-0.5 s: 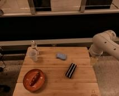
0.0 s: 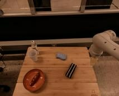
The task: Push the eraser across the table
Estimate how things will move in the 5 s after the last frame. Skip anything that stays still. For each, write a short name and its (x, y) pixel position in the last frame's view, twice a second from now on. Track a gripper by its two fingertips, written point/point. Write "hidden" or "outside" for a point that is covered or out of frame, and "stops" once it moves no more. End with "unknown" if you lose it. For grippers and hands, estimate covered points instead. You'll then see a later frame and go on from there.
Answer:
robot's right gripper: (92, 69)/(88, 55) (92, 69)/(88, 55) (92, 69)/(88, 55) (91, 70)/(87, 56) (89, 71)/(86, 57) (88, 71)/(84, 58) (87, 72)/(83, 59) (86, 73)/(82, 60) (84, 72)/(81, 62) (81, 69)/(81, 66) (80, 70)/(79, 68)

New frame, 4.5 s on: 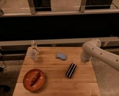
robot's right gripper: (81, 69)/(81, 66) (80, 70)/(79, 68) (79, 72)/(78, 70) (79, 73)/(78, 71) (78, 74)/(77, 72) (77, 74)/(76, 71) (77, 73)/(76, 71) (76, 73)/(75, 71) (75, 73)/(75, 70) stops

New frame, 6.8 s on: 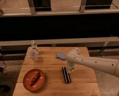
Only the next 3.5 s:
black eraser with white stripes: (66, 75) (66, 75) (65, 76) (63, 78) (61, 79) (60, 80) (59, 81) (59, 81)
robot's right gripper: (68, 77)/(68, 76) (68, 77)/(67, 76) (66, 78)/(66, 77) (64, 79)/(63, 79) (62, 80)/(62, 80) (61, 81)/(60, 81) stops

